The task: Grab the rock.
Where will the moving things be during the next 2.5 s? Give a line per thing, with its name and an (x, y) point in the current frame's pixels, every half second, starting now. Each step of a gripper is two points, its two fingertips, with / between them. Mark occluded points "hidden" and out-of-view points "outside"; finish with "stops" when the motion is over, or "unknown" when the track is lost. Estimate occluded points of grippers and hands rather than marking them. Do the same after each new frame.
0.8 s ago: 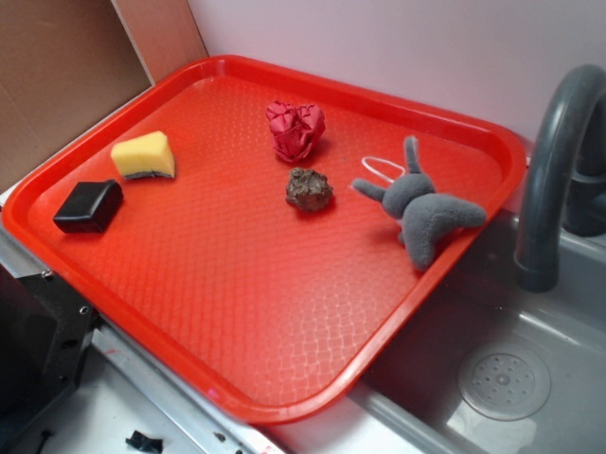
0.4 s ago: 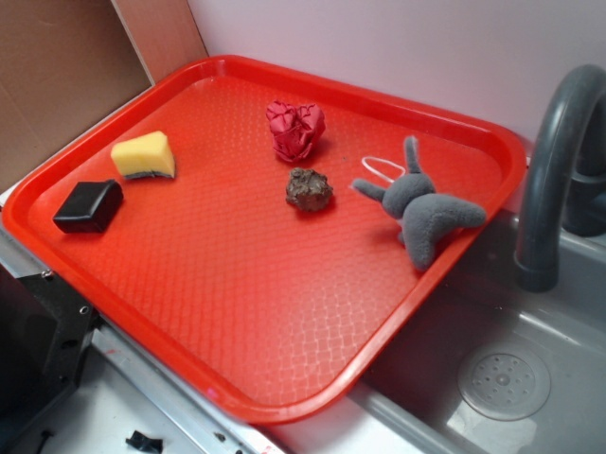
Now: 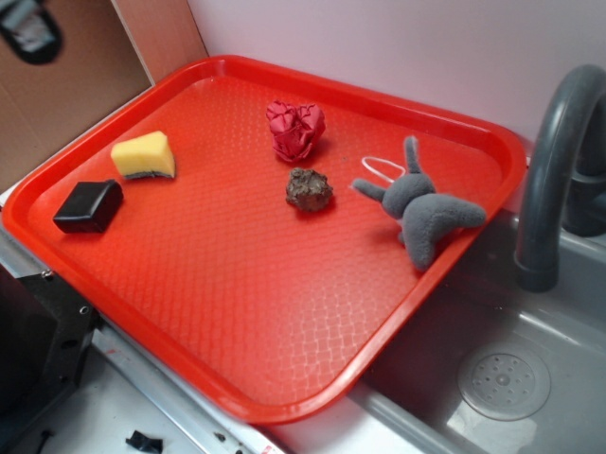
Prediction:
brown rock: (309, 189) (309, 189) (309, 189) (303, 185) (297, 181) (292, 177)
robot's right gripper: (31, 21)/(52, 52) (180, 81)/(210, 129) (254, 139)/(283, 189) (280, 177)/(306, 227) (298, 178)/(320, 221) (272, 179)/(296, 210)

